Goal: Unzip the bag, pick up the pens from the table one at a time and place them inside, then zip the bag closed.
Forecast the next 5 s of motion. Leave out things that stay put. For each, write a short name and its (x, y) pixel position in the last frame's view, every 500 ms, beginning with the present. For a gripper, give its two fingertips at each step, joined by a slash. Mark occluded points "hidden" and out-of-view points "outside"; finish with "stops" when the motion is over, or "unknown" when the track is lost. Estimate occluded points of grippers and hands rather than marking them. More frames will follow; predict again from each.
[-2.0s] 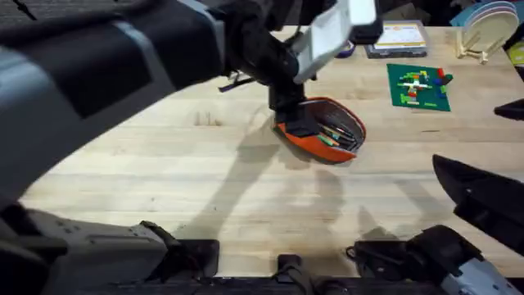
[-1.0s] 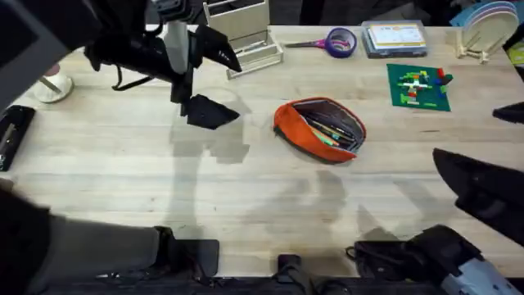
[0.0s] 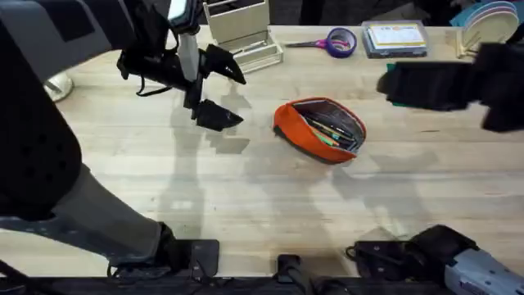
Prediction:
robot's right gripper: (382, 79)/(429, 83) (332, 80)/(377, 83) (281, 81)/(328, 88) (263, 82)/(307, 104) (258, 88)/(299, 114) (259, 97)/(296, 121) (258, 99)/(295, 123) (257, 102)/(292, 124) (262, 99)/(292, 119) (273, 103)/(288, 113) (281, 108)/(281, 108)

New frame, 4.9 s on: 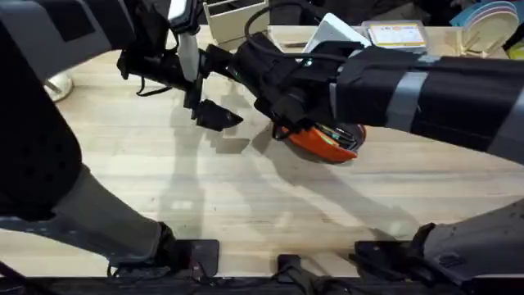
robot's left gripper: (245, 82)/(245, 116) (245, 82)/(245, 116) (245, 82)/(245, 116) (245, 81)/(245, 116) (262, 84)/(259, 118) (282, 95)/(276, 128) (292, 100)/(285, 129) (288, 113)/(288, 113) stops
robot's right gripper: (281, 108)/(281, 108) (281, 108)/(281, 108) (283, 98)/(283, 98) (285, 95)/(285, 95) (285, 95)/(285, 95) (285, 95)/(285, 95) (285, 95)/(285, 95) (285, 96)/(285, 96) (303, 103)/(303, 103) (347, 118)/(347, 118) (378, 119)/(378, 119)

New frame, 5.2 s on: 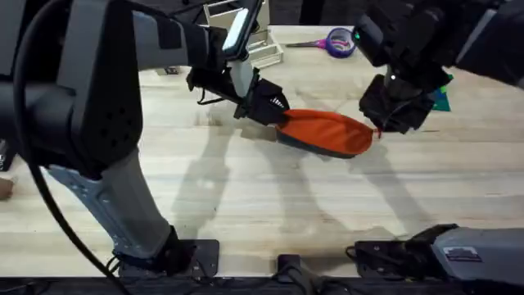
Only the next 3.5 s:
robot's left gripper: (290, 115)/(290, 115) (292, 115)/(292, 115) (291, 115)/(291, 115) (291, 115)/(291, 115) (292, 101)/(286, 127) (291, 100)/(283, 133) (279, 89)/(270, 126) (253, 63)/(264, 100)
robot's right gripper: (386, 125)/(386, 125) (385, 144)/(385, 144) (385, 139)/(391, 141) (376, 116)/(423, 129) (377, 107)/(428, 124) (392, 102)/(446, 122) (393, 110)/(449, 125) (407, 110)/(464, 125)

